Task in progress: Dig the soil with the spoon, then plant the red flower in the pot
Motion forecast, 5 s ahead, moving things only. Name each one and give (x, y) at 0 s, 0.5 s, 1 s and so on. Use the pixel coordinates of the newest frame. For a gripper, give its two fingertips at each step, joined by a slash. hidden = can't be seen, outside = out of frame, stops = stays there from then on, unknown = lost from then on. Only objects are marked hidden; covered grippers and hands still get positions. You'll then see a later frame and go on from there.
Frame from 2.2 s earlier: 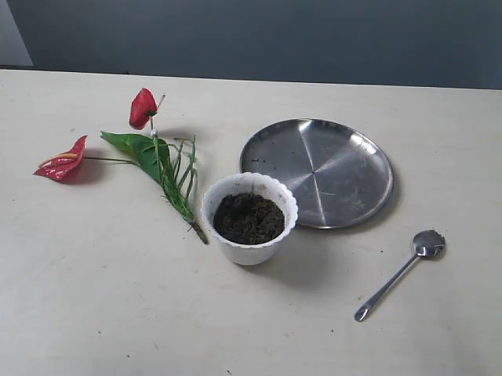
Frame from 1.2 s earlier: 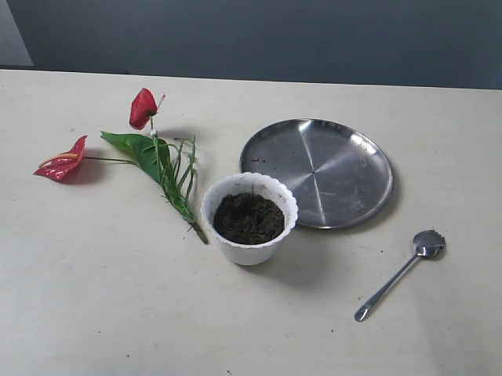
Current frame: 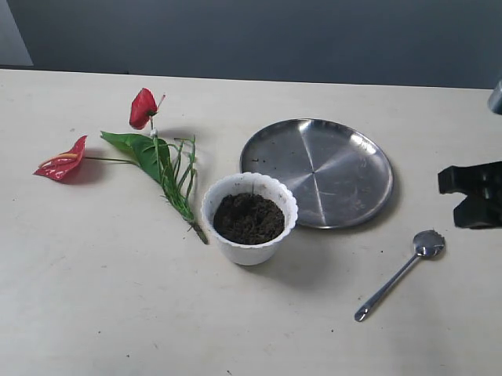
metal spoon: (401, 273) (401, 273) (401, 273) (401, 270) (400, 271) (409, 230) (424, 163) (341, 184) (292, 202) (290, 197) (291, 186)
robot's right gripper: (455, 218)/(467, 220) (416, 243)/(425, 247) (396, 256)/(432, 271) (397, 249)/(423, 261) (397, 254)/(420, 265) (406, 260)/(409, 262) (441, 181)/(443, 181) (289, 189)/(288, 186) (270, 187)/(269, 184) (279, 195)/(278, 192) (283, 189)/(282, 187)

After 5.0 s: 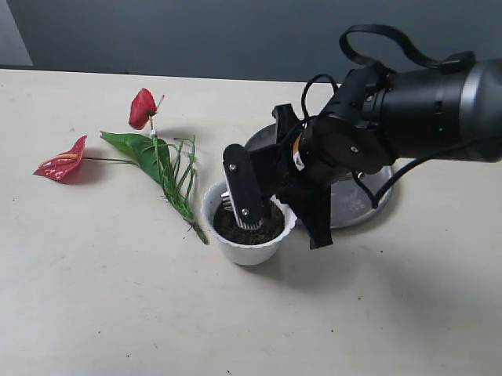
metal spoon: (291, 186) (290, 175) (289, 163) (304, 161) (317, 163) (310, 168) (310, 177) stops
red flower with green stems: (129, 163) (129, 163) (129, 163) (129, 163) (129, 163) (129, 163) (129, 163) (129, 163) (128, 161) (127, 158) (116, 99)
robot's right gripper: (283, 189)/(282, 187) (279, 183)/(278, 180) (277, 177)/(277, 174) (325, 142)/(327, 140) (306, 158)/(308, 156) (296, 162)/(304, 150) (253, 94)/(277, 80) (146, 162)/(177, 142) (154, 168)/(184, 149) (157, 176)/(163, 173) (125, 113)/(129, 111)

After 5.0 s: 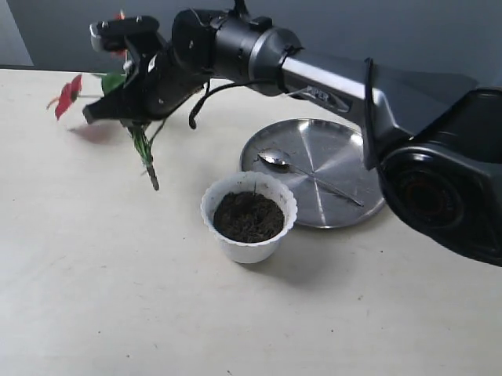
red flower with green stems: (116, 99) (180, 8) (207, 51) (234, 95) (253, 128) (241, 122) (219, 116) (199, 112) (209, 111) (224, 109) (213, 111)
robot's right gripper: (125, 113)/(129, 111) (180, 16)/(184, 16) (264, 40)/(268, 40) (257, 120)/(260, 119) (246, 166)/(249, 164) (237, 179)/(239, 177) (238, 167)/(241, 165) (210, 184)/(213, 181) (224, 179)/(226, 176) (230, 183)/(232, 181) (229, 187)/(231, 184)

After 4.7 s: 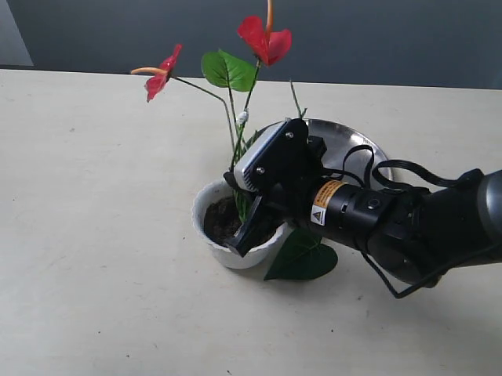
red flower with green stems: (227, 109) (204, 113) (218, 125) (213, 126) (220, 125) (218, 127) (215, 131) (211, 134) stops
white pot with soil: (240, 222) (240, 222) (246, 237) stops
robot's right gripper: (231, 185)/(234, 182) (224, 191)/(226, 188) (232, 197)/(234, 194) (232, 195)/(234, 192) (235, 192)/(237, 189) (238, 212)/(248, 197) (245, 209)/(255, 193) (285, 214)/(297, 197) (391, 220)/(409, 212) (427, 215)/(445, 205) (458, 179)/(479, 170)

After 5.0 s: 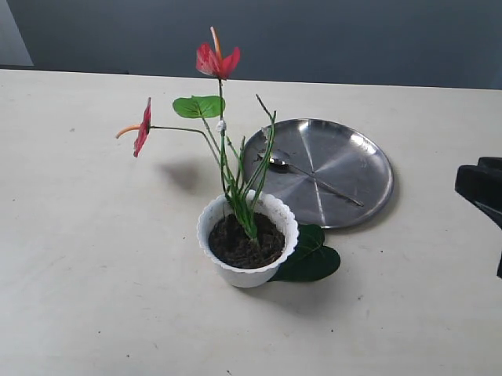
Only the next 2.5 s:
robot's right gripper: (458, 179)/(479, 170) outside outside outside stops

